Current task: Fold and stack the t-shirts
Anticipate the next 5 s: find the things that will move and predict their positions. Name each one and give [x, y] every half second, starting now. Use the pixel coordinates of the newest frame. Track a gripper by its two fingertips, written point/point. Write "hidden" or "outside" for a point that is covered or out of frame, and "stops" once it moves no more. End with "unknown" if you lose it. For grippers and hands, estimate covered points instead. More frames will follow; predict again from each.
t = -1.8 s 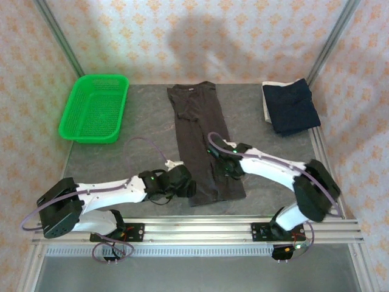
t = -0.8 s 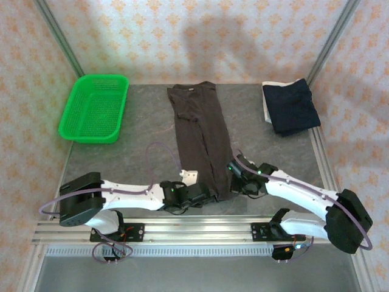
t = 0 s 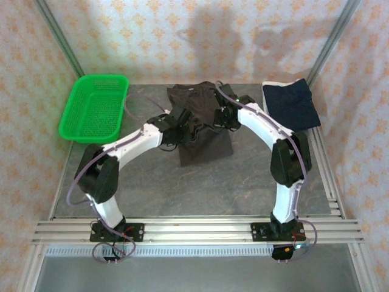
dark brown t-shirt: [200, 123] [200, 122] [200, 122] [200, 122] [201, 122] [200, 122] [207, 136] [208, 136] [208, 136] [208, 137] [205, 135]
robot's left gripper: [182, 137]/[182, 137] [178, 133]/[178, 133] [168, 125]/[177, 123] [181, 120]/[189, 119] [174, 109]/[180, 107] [171, 109]/[177, 108] [181, 137]/[190, 137] [177, 175]/[189, 172] [186, 172]/[195, 168] [188, 173]/[192, 172] [191, 172]/[191, 172]
robot's right gripper: [223, 124]/[223, 124] [219, 120]/[220, 120] [221, 116]/[227, 117] [213, 125]/[218, 125] [217, 127]/[227, 129] [220, 147]/[225, 148] [227, 168]/[234, 170] [231, 172]/[242, 176] [233, 171]/[237, 172] [234, 169]/[235, 169] [235, 163]/[236, 163]

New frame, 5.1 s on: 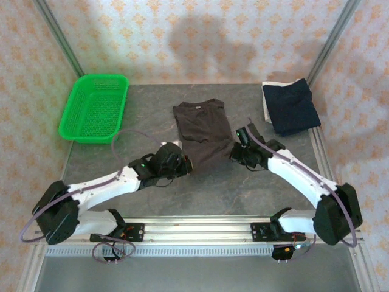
dark brown t-shirt: [204, 135] [203, 128] [202, 122] [202, 120] [201, 128] [203, 136] [207, 140] [208, 148] [209, 152] [212, 151] [217, 148]
robot's left gripper: [191, 166]/[191, 166] [183, 130]/[183, 130] [173, 111]/[174, 109] [159, 111]/[168, 105] [182, 115]/[190, 112] [190, 113]/[199, 110] [177, 133]/[188, 130] [173, 156]/[185, 153] stops
robot's right gripper: [235, 156]/[236, 156] [226, 109]/[227, 109] [211, 88]/[214, 90] [208, 97]/[215, 101] [217, 127]/[223, 129] [216, 124]/[225, 125] [220, 127]/[226, 127] [226, 159]/[239, 162] [223, 148]/[238, 152] [220, 149]/[233, 153] [218, 152]/[227, 154]

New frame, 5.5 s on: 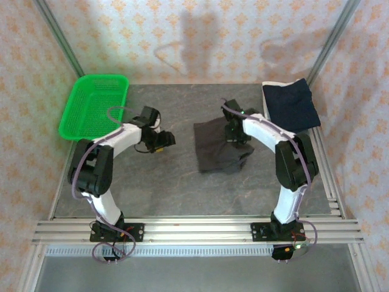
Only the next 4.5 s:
dark brown t-shirt: [222, 145] [244, 130] [265, 115] [287, 100] stops
robot's left gripper: [163, 148]/[174, 144] [151, 142]/[162, 138] [150, 142]/[161, 138] [149, 145]/[160, 140] [146, 141]/[159, 136] [132, 137]/[152, 130] [107, 144]/[130, 137] [99, 151]/[123, 145] [105, 146]/[126, 141] [116, 136]/[137, 134]
robot's right gripper: [237, 138]/[237, 138] [254, 102]/[255, 102] [292, 86]/[293, 86] [302, 93]/[303, 94] [300, 96]/[309, 98] [300, 93]/[314, 99] [283, 103]/[299, 111] [276, 114]/[296, 123] [268, 136]/[288, 142] [264, 136]/[285, 142]

